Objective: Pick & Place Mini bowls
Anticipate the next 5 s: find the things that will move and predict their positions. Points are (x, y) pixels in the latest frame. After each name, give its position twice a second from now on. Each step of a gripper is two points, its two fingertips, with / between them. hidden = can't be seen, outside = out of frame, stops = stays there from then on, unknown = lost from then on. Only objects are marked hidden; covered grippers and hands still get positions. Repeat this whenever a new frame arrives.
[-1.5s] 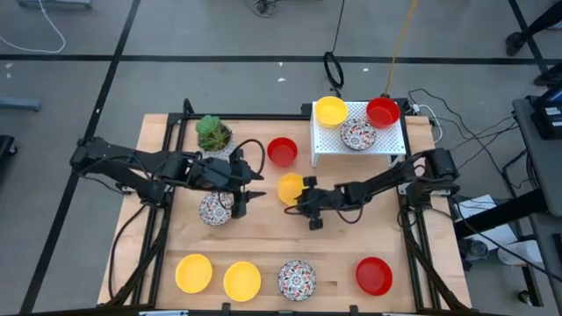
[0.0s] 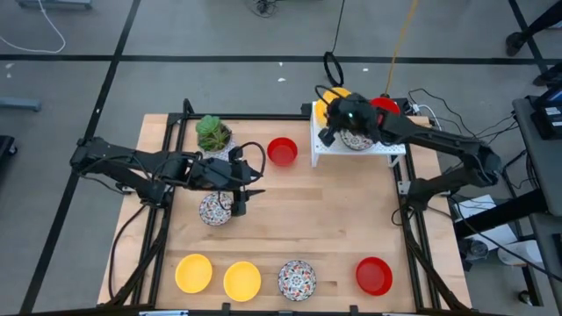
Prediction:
red bowl: (282, 152) (282, 152) (282, 152) (282, 152) (282, 152) (282, 152) (282, 155) (281, 162) (283, 172) (295, 192) (300, 199)
robot's left gripper: (264, 175)/(265, 189) (260, 176)/(261, 190) (260, 177)/(261, 190) (259, 178)/(261, 191) (268, 177)/(269, 189) (276, 163)/(277, 174) (281, 159)/(282, 169) (279, 169)/(279, 175) (286, 194)/(286, 194) (304, 217)/(304, 218) (304, 215)/(304, 217)
robot's right gripper: (324, 114)/(324, 114) (319, 114)/(319, 114) (318, 115)/(320, 112) (319, 115)/(324, 107) (317, 144)/(320, 135) (315, 167)/(317, 158) (316, 172)/(317, 163) (316, 172)/(318, 163) (316, 172)/(318, 163) (316, 172)/(318, 164) (316, 184)/(317, 175)

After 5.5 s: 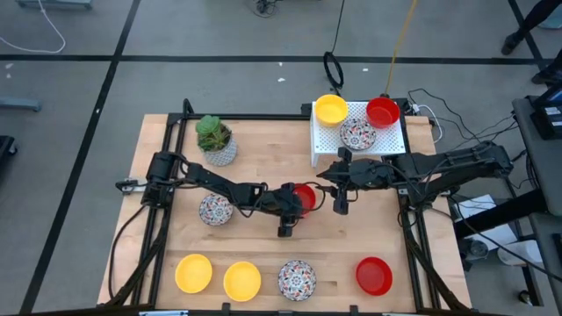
red bowl: (300, 198) (299, 198) (299, 198) (303, 199) (307, 200) (320, 177) (334, 149) (364, 118) (382, 105) stops
robot's left gripper: (304, 211)/(304, 217) (295, 200)/(295, 211) (277, 189)/(277, 201) (274, 190)/(274, 202) (273, 190)/(273, 203) (271, 191)/(271, 203) stops
robot's right gripper: (316, 186)/(317, 177) (316, 202)/(317, 193) (314, 218)/(313, 210) (307, 218)/(305, 210) (308, 218)/(307, 213) (306, 215)/(306, 215) (317, 184)/(317, 184) (350, 123)/(350, 123) (368, 114)/(368, 114) stops

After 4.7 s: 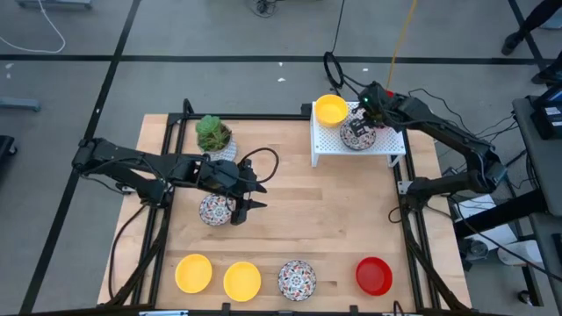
patterned bowl: (216, 209) (216, 209) (216, 209) (216, 209) (216, 209) (216, 209) (216, 209) (218, 209) (228, 207) (254, 203) (282, 192)
robot's left gripper: (268, 192)/(267, 205) (268, 192)/(267, 205) (268, 192)/(267, 205) (267, 192)/(267, 205) (251, 206)/(250, 217) (232, 204)/(236, 214) (223, 209)/(231, 215) (227, 209)/(234, 218) (233, 212)/(233, 213) (267, 214)/(267, 215) (290, 205)/(290, 206)
robot's right gripper: (368, 115)/(368, 115) (369, 115)/(369, 115) (370, 117)/(371, 117) (366, 113)/(370, 110) (357, 120)/(361, 116) (347, 138)/(350, 133) (342, 139)/(344, 133) (340, 137)/(342, 131) (340, 137)/(342, 131) (340, 137)/(342, 131) (330, 153)/(332, 147)

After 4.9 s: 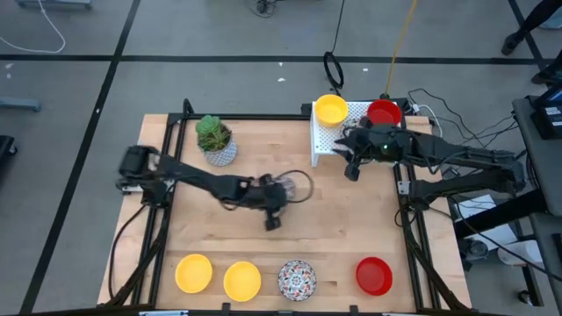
patterned bowl: (280, 192) (288, 193) (296, 194) (298, 195) (298, 196) (301, 194) (306, 191) (310, 189) (335, 152) (356, 129) (359, 132)
robot's left gripper: (285, 204)/(285, 205) (300, 206)/(300, 208) (298, 204)/(298, 207) (299, 204)/(300, 214) (286, 197)/(287, 208) (277, 196)/(278, 208) (275, 200)/(276, 212) stops
robot's right gripper: (332, 149)/(334, 142) (328, 170)/(330, 164) (328, 181)/(328, 174) (329, 185)/(330, 176) (318, 210)/(317, 201) (307, 213)/(305, 204) (304, 209)/(304, 209) (308, 206)/(308, 206) (328, 163)/(328, 162) (350, 143)/(350, 143) (353, 144)/(353, 144)

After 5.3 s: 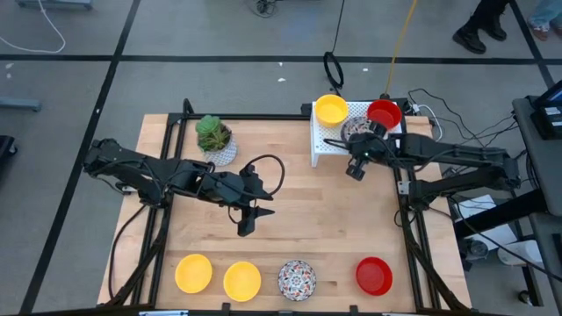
yellow bowl: (193, 273) (193, 273) (193, 273) (193, 273) (193, 273) (193, 273) (195, 273) (202, 270) (209, 268) (233, 237) (265, 203)
robot's left gripper: (274, 199)/(274, 211) (274, 199)/(274, 211) (274, 199)/(274, 211) (273, 199)/(273, 211) (238, 221)/(240, 230) (203, 246)/(207, 254) (188, 250)/(191, 259) (194, 253)/(197, 260) (201, 253)/(201, 253) (229, 222)/(230, 222) (258, 190)/(259, 191)
robot's right gripper: (350, 147)/(350, 146) (349, 143)/(349, 142) (349, 143)/(350, 140) (344, 142)/(348, 136) (339, 150)/(343, 142) (335, 158)/(338, 150) (332, 160)/(335, 152) stops

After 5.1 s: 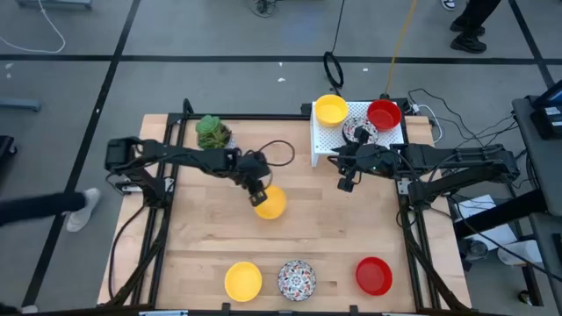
yellow bowl: (270, 202) (276, 195) (277, 194) (277, 194) (277, 194) (277, 194) (277, 194) (277, 194) (279, 193) (300, 154) (327, 107)
robot's left gripper: (262, 188)/(263, 189) (272, 180)/(272, 180) (272, 178)/(273, 179) (267, 173)/(269, 180) (261, 171)/(263, 177) (244, 164)/(247, 171) (242, 167)/(244, 174) stops
robot's right gripper: (329, 159)/(332, 151) (330, 160)/(333, 152) (329, 164)/(331, 156) (329, 165)/(331, 157) (317, 189)/(317, 180) (305, 204)/(304, 196) (290, 213)/(287, 201) (282, 214)/(279, 205) (281, 210)/(281, 210) (289, 172)/(289, 172) (317, 115)/(317, 115)

